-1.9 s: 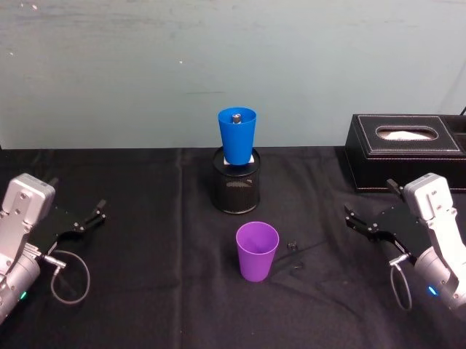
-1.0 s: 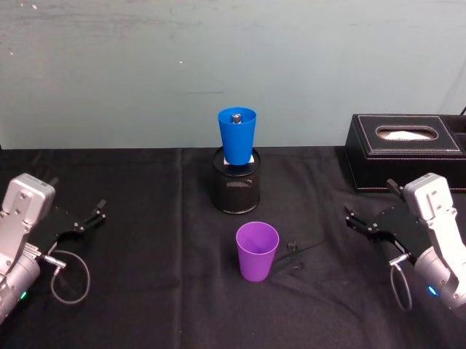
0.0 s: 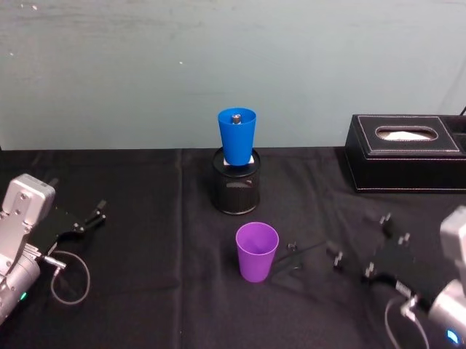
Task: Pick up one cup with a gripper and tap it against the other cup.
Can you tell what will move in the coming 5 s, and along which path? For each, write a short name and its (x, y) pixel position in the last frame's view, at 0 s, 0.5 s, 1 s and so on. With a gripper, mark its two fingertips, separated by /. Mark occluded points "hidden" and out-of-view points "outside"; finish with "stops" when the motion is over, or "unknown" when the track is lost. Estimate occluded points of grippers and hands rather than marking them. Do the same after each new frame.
purple plastic cup: (257, 250) (257, 250) (257, 250) (257, 250) (257, 249) (256, 247) (258, 223) (260, 200) stops
robot's right gripper: (326, 253)/(360, 222) (280, 283)/(307, 247) (253, 267)/(281, 233) (237, 257)/(266, 226) (233, 255)/(263, 224) (236, 251)/(259, 228) (237, 219)/(260, 194) (236, 197)/(261, 172) stops

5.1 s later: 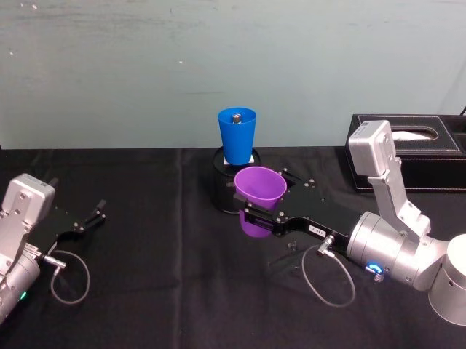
purple plastic cup: (259, 200) (259, 200) (259, 200) (259, 200) (260, 199) (263, 193) (258, 172) (251, 157) (244, 142) (239, 130) (238, 131)
robot's right gripper: (236, 199)/(261, 174) (236, 199)/(261, 174) (236, 199)/(261, 174) (237, 199)/(261, 174) (236, 199)/(261, 174) (240, 193)/(265, 169) (232, 165)/(258, 145) (214, 141)/(240, 126) (215, 131)/(241, 115) (219, 124)/(245, 109) (218, 125)/(243, 111)

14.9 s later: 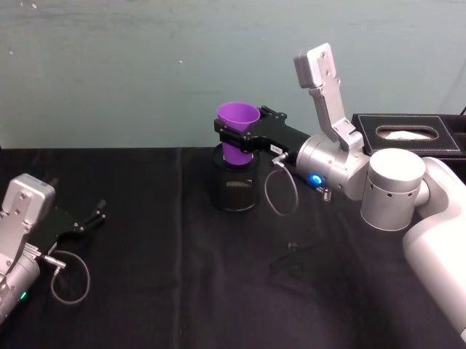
purple plastic cup: (238, 132) (236, 133) (245, 159) (256, 215) (257, 233) (257, 240) (256, 244) stops
robot's right gripper: (218, 126)/(243, 111) (214, 126)/(240, 110) (223, 159)/(250, 139) (234, 213)/(260, 191) (237, 232)/(263, 210) (236, 238)/(262, 218) (236, 241)/(261, 221) (232, 245)/(266, 218) (236, 212)/(273, 185) (302, 175)/(347, 163) (317, 187)/(362, 179)

